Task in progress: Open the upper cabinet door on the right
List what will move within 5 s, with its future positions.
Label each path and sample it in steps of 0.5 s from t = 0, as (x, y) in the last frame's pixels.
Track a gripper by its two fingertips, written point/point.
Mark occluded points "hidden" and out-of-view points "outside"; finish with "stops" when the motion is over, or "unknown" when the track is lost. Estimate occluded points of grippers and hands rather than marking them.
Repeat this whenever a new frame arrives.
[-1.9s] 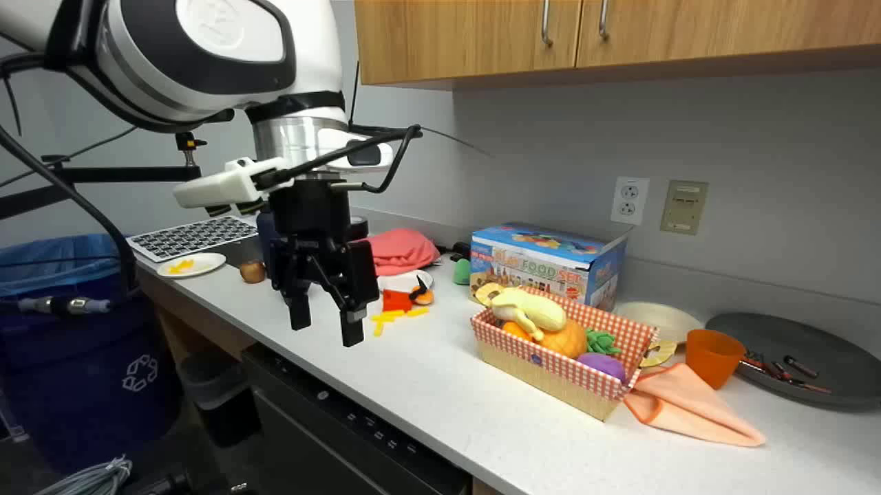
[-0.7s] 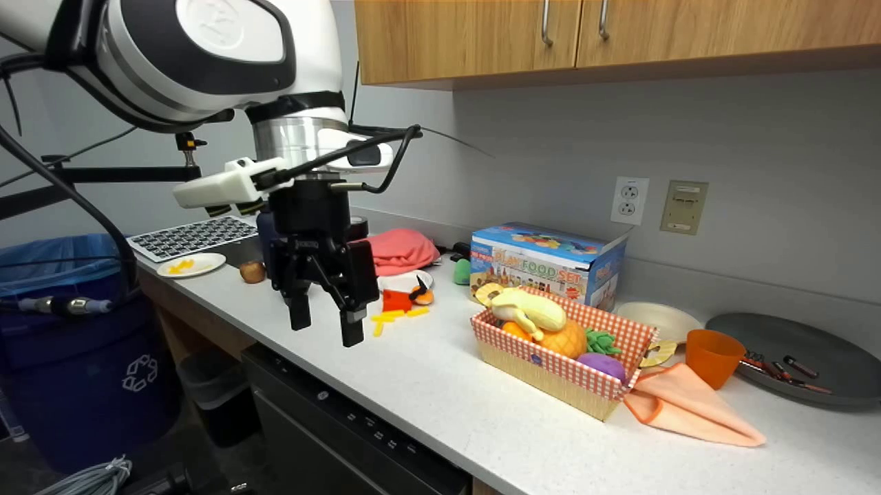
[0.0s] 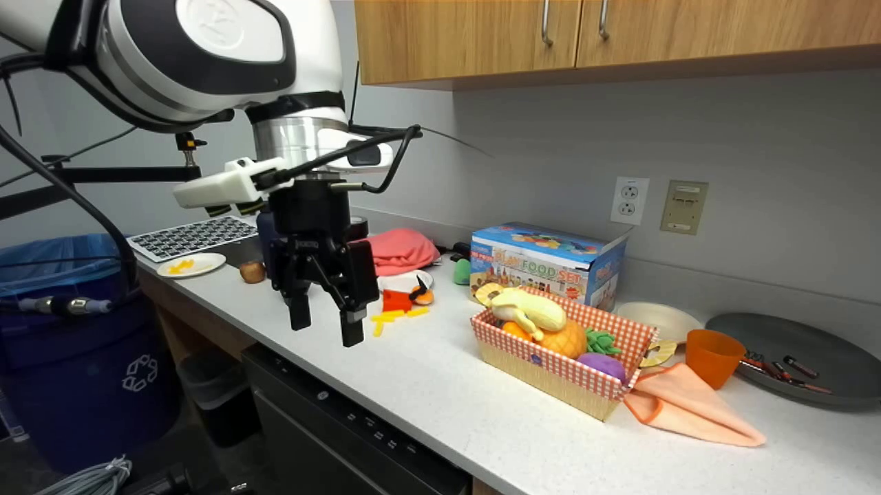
gripper: (353, 342)/(305, 328) (355, 340)/(307, 326) (368, 328)/(322, 316) (368, 328)/(322, 316) (377, 326)/(331, 317) (384, 295)/(329, 294) (386, 288)/(328, 285) (386, 280)/(329, 279) (378, 205)/(322, 219) stops

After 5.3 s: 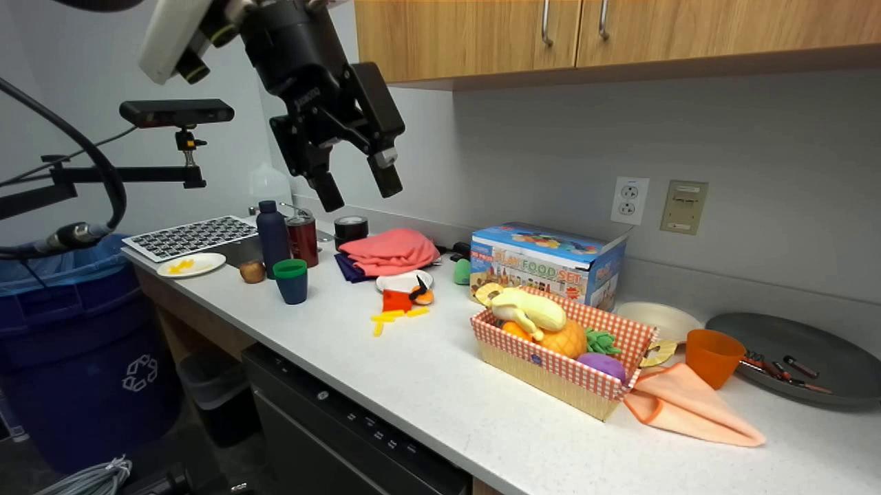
gripper: (391, 193)/(338, 208) (413, 182)/(360, 198) (414, 182)/(361, 198) (413, 183)/(361, 199) (393, 120)/(338, 150) (378, 37)/(324, 84) (379, 38)/(324, 85) (379, 38)/(324, 85) outside/(326, 32) outside outside

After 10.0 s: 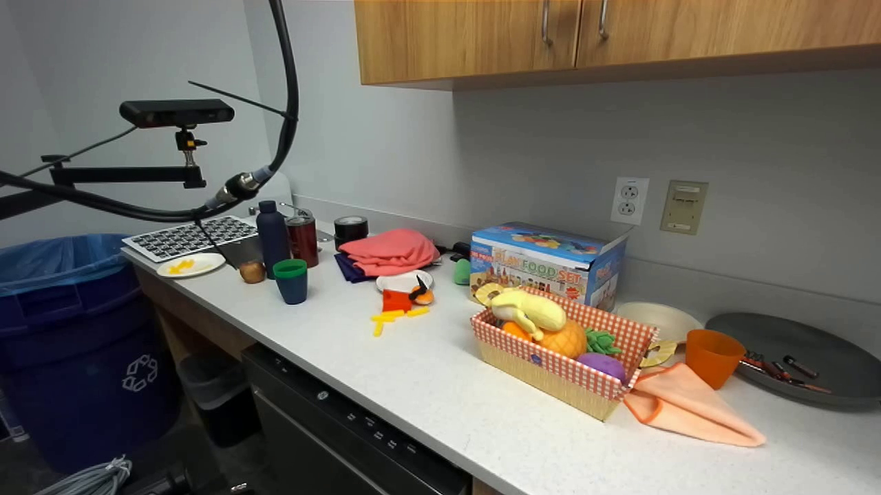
gripper: outside outside outside outside outside outside outside/(572, 21) outside/(597, 2) outside outside outside

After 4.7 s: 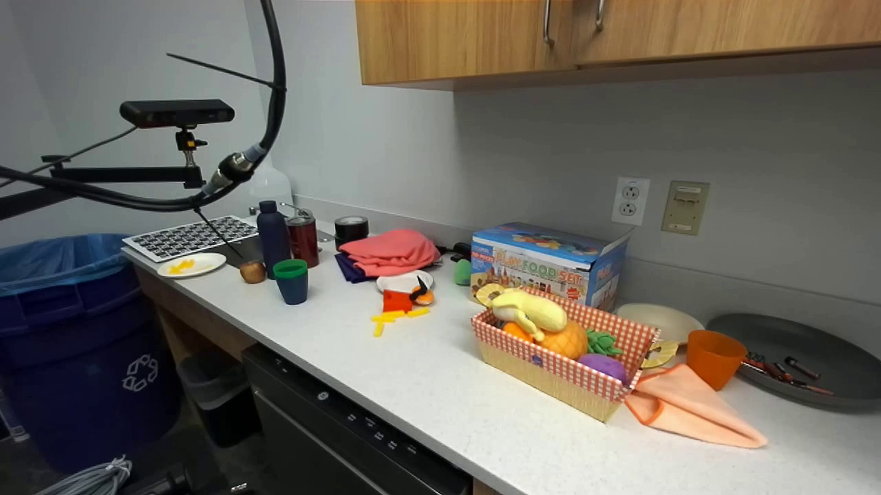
wooden cabinet door with metal handle: (720, 26) (718, 25) (716, 23) (717, 22) (720, 20) (726, 18) (739, 14) (759, 9) (771, 5) stops

